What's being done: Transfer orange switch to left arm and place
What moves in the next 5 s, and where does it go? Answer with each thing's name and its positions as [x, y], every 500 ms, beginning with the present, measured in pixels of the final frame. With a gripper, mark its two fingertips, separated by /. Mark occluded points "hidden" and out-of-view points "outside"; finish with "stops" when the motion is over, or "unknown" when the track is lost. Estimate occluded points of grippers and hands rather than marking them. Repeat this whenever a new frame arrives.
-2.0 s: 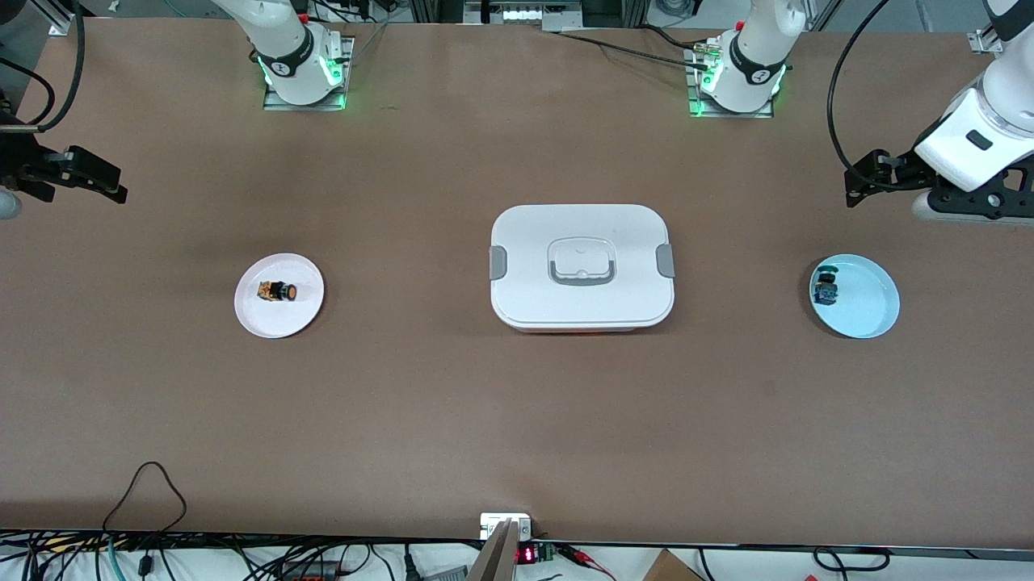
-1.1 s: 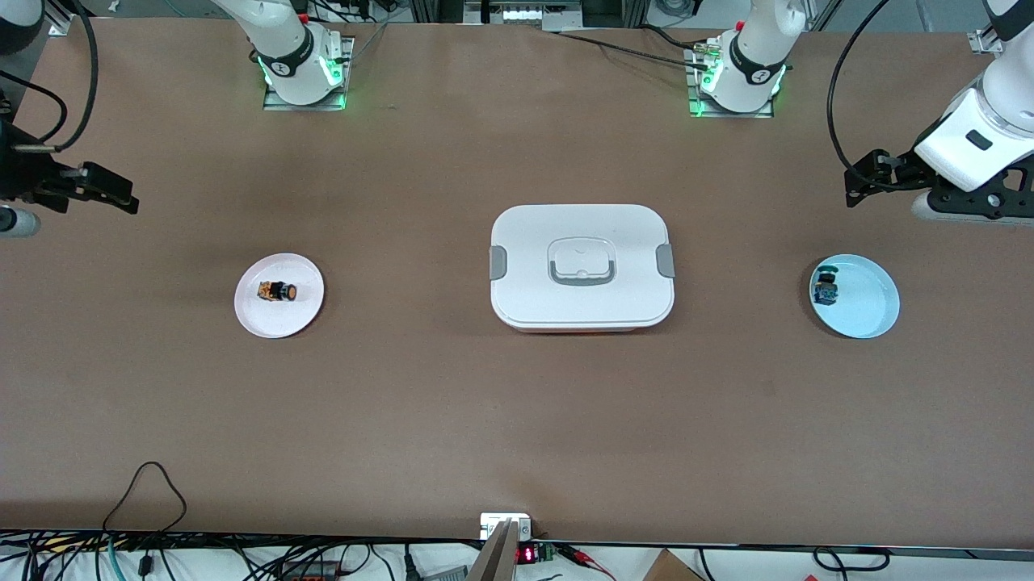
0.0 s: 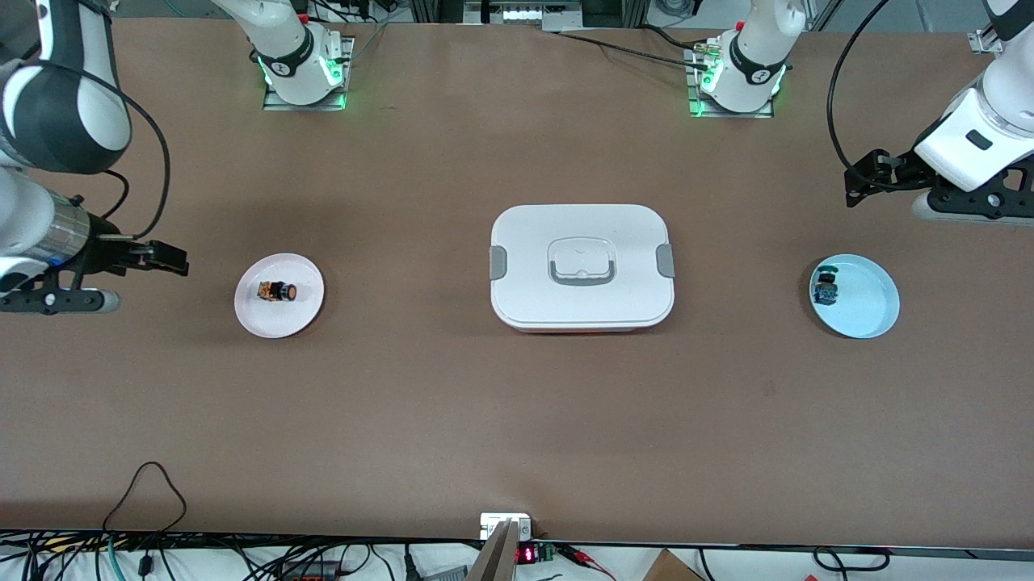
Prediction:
orange and black switch: [276, 292] [276, 292] [276, 292] [276, 292] [276, 292] [276, 292] [276, 292] [276, 292] [270, 295] [271, 295] [306, 281]
robot's right gripper: [127, 269]/[184, 270] [164, 277]/[215, 277] [203, 291]/[250, 289] [225, 294]/[269, 292] [249, 290]/[290, 287] [252, 288]/[293, 285] [255, 289]/[295, 287] [262, 289]/[294, 288] [256, 295]/[287, 293] [236, 304]/[272, 300] [253, 302]/[291, 289]

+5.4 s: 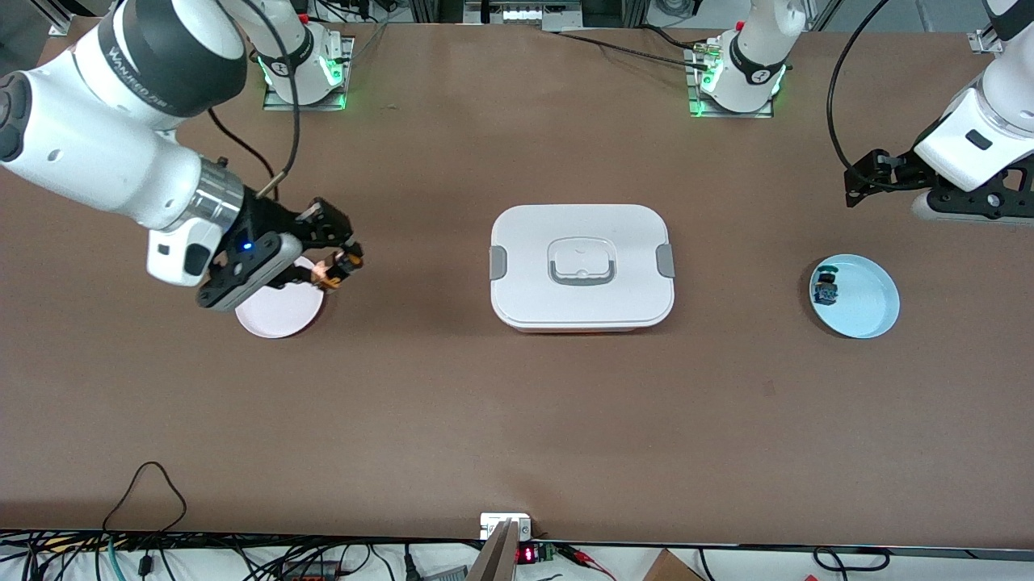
orange and black switch: [336, 268] [412, 261] [480, 245] [526, 231] [565, 210] [577, 202] stops
robot's left gripper: [850, 201]/[917, 206] [845, 197]/[909, 202] [829, 186]/[883, 192] [793, 158]/[835, 167] [741, 143]/[757, 162] [689, 205]/[685, 216] [633, 220]/[630, 226] [593, 200]/[593, 206] [577, 199]/[578, 202] stops
robot's right gripper: [324, 279]/[359, 253] [399, 285]/[427, 243] [475, 269]/[491, 219] [534, 266]/[540, 215] [579, 235]/[580, 183] [584, 232]/[586, 179] [590, 226]/[592, 173] [591, 226]/[592, 172] [590, 227]/[592, 173] [589, 231]/[592, 165] [586, 234]/[590, 161]

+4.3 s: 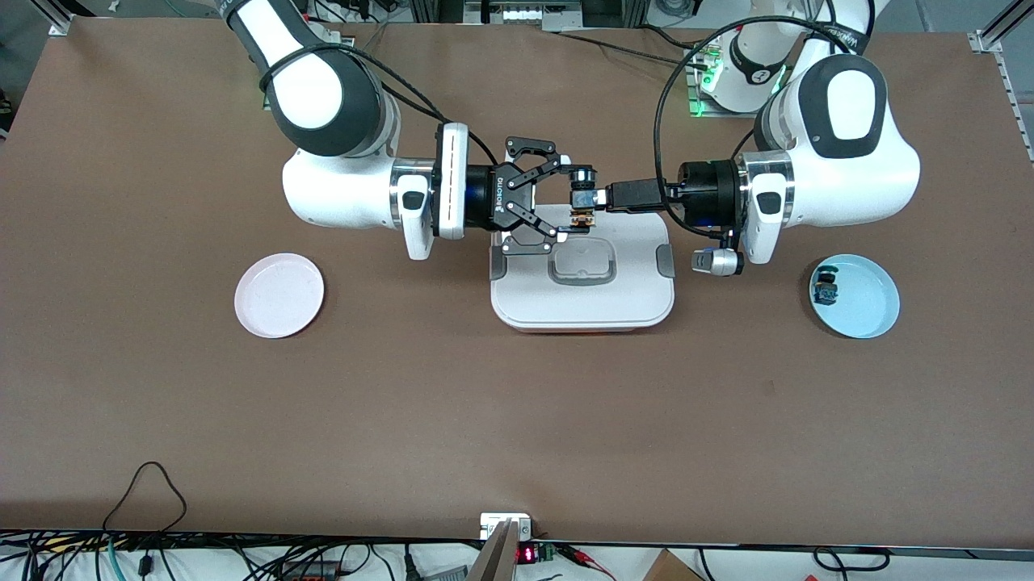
orange and black switch: [583, 197] [583, 197] [593, 200] [614, 206] [682, 226] [757, 251] [824, 269] [869, 288] stops
robot's left gripper: [577, 199]/[578, 202] [575, 198]/[576, 201] [579, 199]/[581, 203] [601, 204]/[612, 212] [675, 221]/[690, 234] [743, 244]/[759, 261] [828, 257]/[838, 277] [872, 279]/[878, 299] [865, 286]/[869, 304] [859, 289]/[862, 306] [863, 280]/[868, 312]
robot's right gripper: [590, 227]/[592, 173] [587, 233]/[590, 160] [574, 241]/[578, 170] [514, 261]/[515, 191] [431, 287]/[432, 220] [364, 292]/[366, 227] [320, 273]/[333, 223] [262, 244]/[302, 226] [180, 225]/[236, 213] [123, 234]/[184, 232] [117, 223]/[175, 225]

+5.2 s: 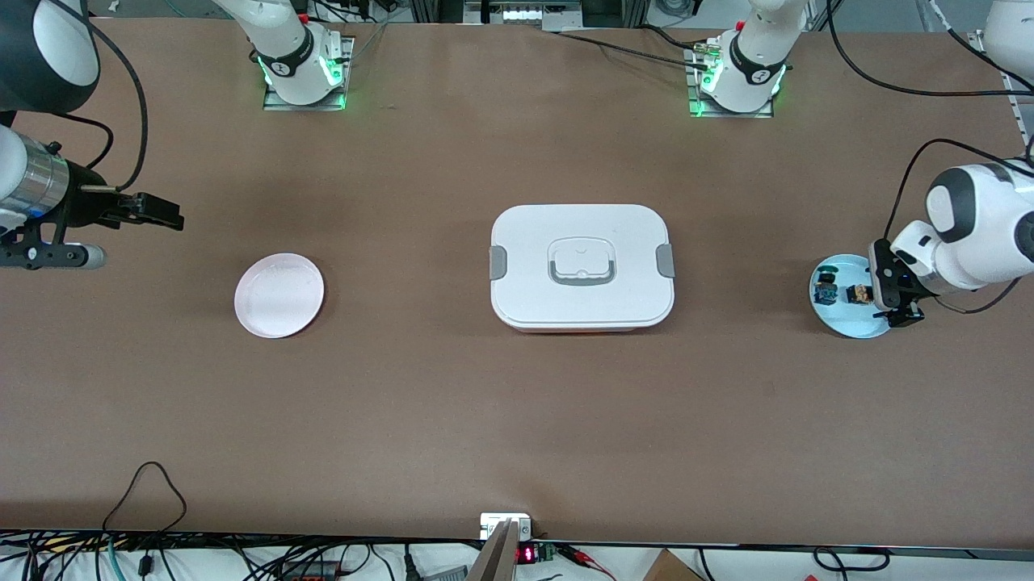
robot's left gripper: [870, 272]/[876, 314] [879, 249]/[894, 296] [855, 222]/[894, 261] [841, 227]/[898, 254] [873, 222]/[941, 225] [863, 207]/[930, 211] [864, 207]/[931, 210] [863, 207]/[930, 210] [855, 205]/[922, 209] stops
robot's right gripper: [121, 223]/[179, 224] [121, 221]/[179, 220] [94, 216]/[157, 216] [83, 200]/[147, 199] stops

